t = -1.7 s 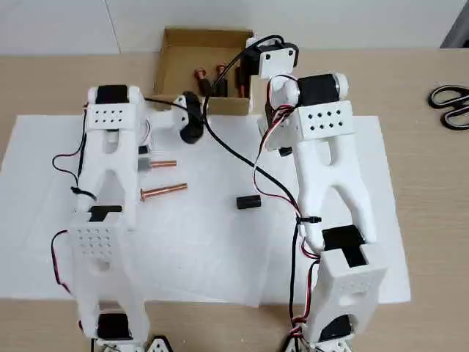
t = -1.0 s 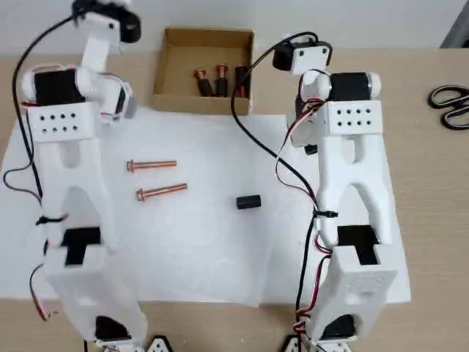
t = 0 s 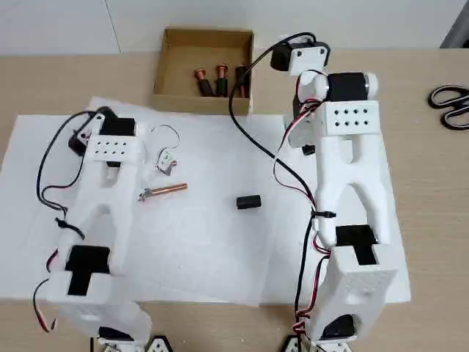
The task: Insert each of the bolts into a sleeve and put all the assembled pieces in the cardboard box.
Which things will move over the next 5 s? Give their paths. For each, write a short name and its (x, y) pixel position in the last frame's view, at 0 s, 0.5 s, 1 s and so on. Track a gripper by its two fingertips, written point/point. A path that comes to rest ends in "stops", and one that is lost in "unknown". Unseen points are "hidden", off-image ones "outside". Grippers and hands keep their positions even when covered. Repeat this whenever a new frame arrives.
copper bolt: (162, 191) (161, 195) (161, 199) (160, 203) (154, 186) (163, 158) (170, 147) (183, 131) (204, 131) (226, 146) (235, 161)
left gripper: (166, 175)/(140, 200) (161, 182)/(141, 201) (156, 188)/(143, 202) (151, 193)/(142, 202) (149, 170)/(141, 177) (161, 133)/(152, 138) (171, 125)/(162, 128) (189, 113)/(177, 117) (211, 114)/(198, 117) (231, 127)/(217, 128) (241, 142)/(228, 142)
right gripper: (300, 136)/(309, 139) (298, 136)/(308, 139) (297, 136)/(307, 139) (296, 136)/(306, 139) (296, 136)/(306, 139) (315, 122)/(328, 120) (277, 150)/(292, 145) (254, 175)/(268, 169) (244, 188)/(258, 183) (238, 196)/(254, 191) (235, 202)/(251, 197)

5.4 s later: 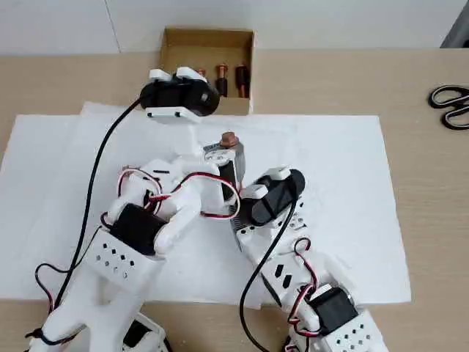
copper bolt: (234, 162) (239, 177) (240, 193) (246, 199) hidden hidden hidden hidden hidden hidden (237, 90)
black sleeve: (243, 205) (242, 205) (242, 205) (247, 203) hidden hidden (229, 70) (224, 75) hidden hidden (233, 89)
left gripper: (240, 143)/(227, 143) (245, 160)/(232, 160) (247, 180)/(232, 179) (247, 186)/(214, 178) (216, 167)/(166, 162) (190, 164)/(139, 161) (182, 178)/(132, 170) stops
right gripper: (235, 202)/(251, 197) (235, 202)/(251, 197) (235, 203)/(250, 197) (238, 199)/(254, 193) (244, 182)/(259, 176) (237, 133)/(251, 128) (222, 67)/(234, 64) (218, 71)/(231, 68) (219, 76)/(242, 70) (227, 76)/(250, 71) (237, 90)/(258, 86)

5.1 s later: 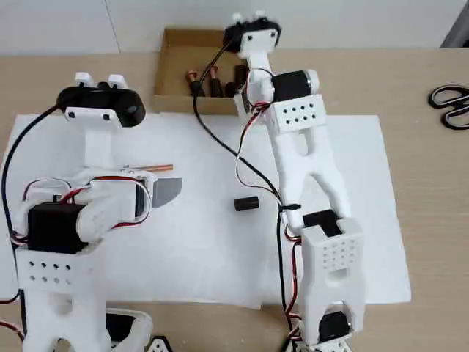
left gripper: (182, 178)/(132, 170) (182, 178)/(132, 170) (178, 177)/(128, 169) (129, 175)/(79, 179) (155, 181)/(97, 178) (136, 177)/(70, 183) (100, 183)/(35, 205) (101, 181)/(40, 202) (108, 179)/(51, 197) (138, 170)/(85, 176) (154, 159)/(109, 173)
right gripper: (239, 92)/(260, 89) (243, 131)/(263, 131) (249, 168)/(267, 171) (241, 189)/(248, 213) (243, 192)/(250, 213) (241, 194)/(248, 214) (241, 195)/(247, 213) (244, 194)/(248, 207) (248, 180)/(253, 193) (247, 159)/(253, 170) (260, 134)/(271, 140)

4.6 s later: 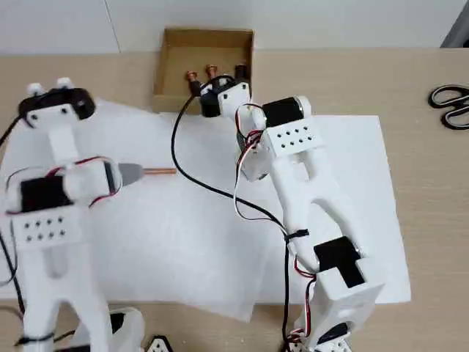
copper bolt: (150, 172) (150, 172) (150, 172) (150, 172) (150, 171) (150, 175) (146, 168) (143, 143) (145, 134) (195, 120) (233, 113)
left gripper: (144, 168)/(92, 172) (157, 157)/(114, 174) (162, 159)/(120, 179) (167, 161)/(126, 184) (161, 160)/(130, 188) (148, 169)/(133, 183) (145, 155)/(135, 161) (144, 125)/(134, 129) (148, 115)/(137, 119) (200, 102)/(188, 104) (239, 99)/(226, 99)
right gripper: (247, 155)/(254, 166) (264, 129)/(275, 133) (271, 127)/(282, 131) (278, 125)/(289, 129) (280, 125)/(291, 129) (280, 125)/(291, 129) (281, 127)/(292, 131) (284, 137)/(295, 138) (284, 156)/(298, 152) (270, 174)/(286, 169) (261, 178)/(279, 175)

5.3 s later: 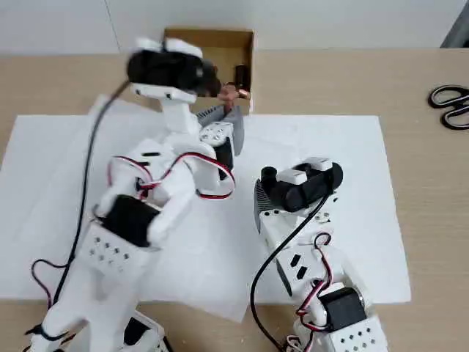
copper bolt: (233, 118) (250, 134) (258, 143) (256, 154) (253, 164) (253, 172) (255, 183) (257, 189) (265, 147) hidden hidden
black sleeve: (269, 180) (259, 186) (260, 187) (259, 188) (258, 188) (257, 189) (258, 189) (258, 189) (265, 148) (253, 101) (225, 67)
left gripper: (237, 106)/(224, 106) (258, 123)/(245, 122) (266, 132)/(253, 130) (263, 144)/(250, 142) (260, 155)/(247, 153) (259, 163)/(246, 160) (262, 174)/(242, 166) (231, 156)/(195, 154) (179, 152)/(136, 155) (159, 166)/(116, 167) (159, 175)/(116, 173)
right gripper: (259, 180)/(277, 177) (250, 186)/(268, 181) (250, 187)/(268, 182) (249, 188)/(267, 183) (249, 188)/(266, 183) (248, 188)/(266, 184) (249, 188)/(266, 184) (248, 186)/(267, 182) (254, 145)/(273, 141) (242, 101)/(259, 96) (215, 72)/(229, 67)

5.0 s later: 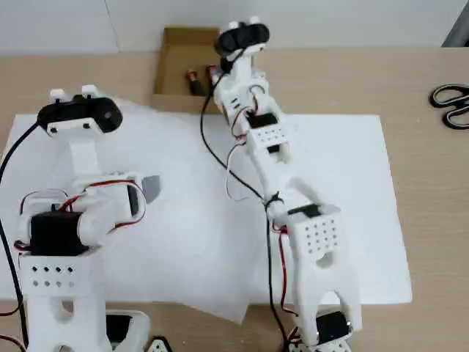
black sleeve: (225, 67) hidden hidden (223, 92) stops
left gripper: (159, 175)/(116, 173) (159, 173)/(115, 170) (150, 163)/(101, 161) (136, 169)/(81, 170) (155, 175)/(111, 180) (167, 184)/(133, 188) (169, 200)/(144, 193) stops
right gripper: (215, 72)/(229, 67) (213, 75)/(235, 68) (223, 54)/(250, 46) (270, 63)/(301, 53) (301, 142)/(325, 135) (318, 194)/(336, 190) (315, 208)/(331, 202) stops

